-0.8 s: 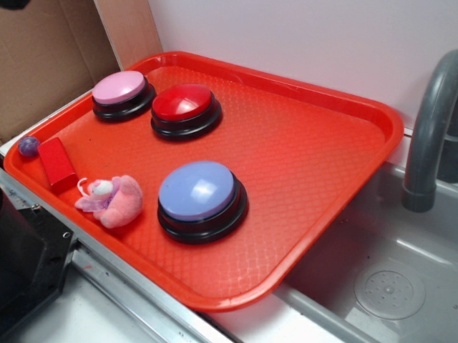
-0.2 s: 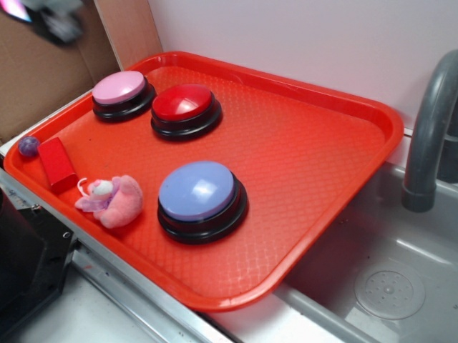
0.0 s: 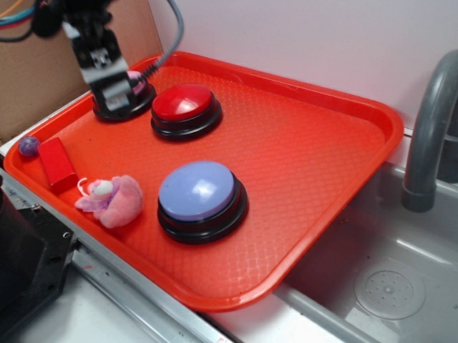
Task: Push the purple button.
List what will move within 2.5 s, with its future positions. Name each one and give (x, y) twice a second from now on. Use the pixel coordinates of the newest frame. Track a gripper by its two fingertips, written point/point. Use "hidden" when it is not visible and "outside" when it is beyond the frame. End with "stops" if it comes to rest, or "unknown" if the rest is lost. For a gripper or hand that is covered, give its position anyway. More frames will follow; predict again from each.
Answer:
robot's right gripper: (104, 68)/(124, 100) (177, 147)/(185, 191) (214, 171)/(223, 213) (199, 115)/(207, 158) (190, 103)/(198, 146) (175, 86)/(185, 127)

